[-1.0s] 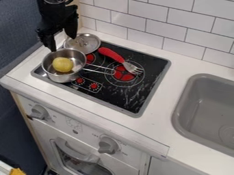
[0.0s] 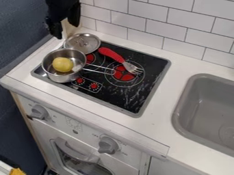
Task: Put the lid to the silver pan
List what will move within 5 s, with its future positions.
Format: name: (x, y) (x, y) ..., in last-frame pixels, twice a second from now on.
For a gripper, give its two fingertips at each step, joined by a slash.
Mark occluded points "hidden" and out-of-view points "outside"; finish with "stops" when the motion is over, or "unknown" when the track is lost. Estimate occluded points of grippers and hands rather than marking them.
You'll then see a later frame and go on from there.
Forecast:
silver lid: (82, 44) (82, 44) (82, 44) (82, 44) (82, 43) (84, 43) (83, 36) (73, 35) (65, 46) (62, 54) (61, 59)
black robot gripper: (60, 38)/(77, 26) (70, 43)/(84, 31) (77, 46)/(90, 35) (80, 47)/(91, 40) (81, 44)/(87, 41) (82, 43)/(86, 41) (81, 36)/(85, 33) (71, 34)/(75, 32) (64, 45)/(68, 43) (61, 53)/(65, 51) (59, 59)/(64, 56)

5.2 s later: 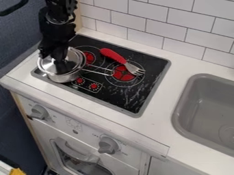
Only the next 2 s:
black robot gripper: (59, 61)/(64, 58) (58, 62)/(70, 53) (56, 54)/(72, 39) (53, 39)/(70, 23) (53, 38)/(70, 23)

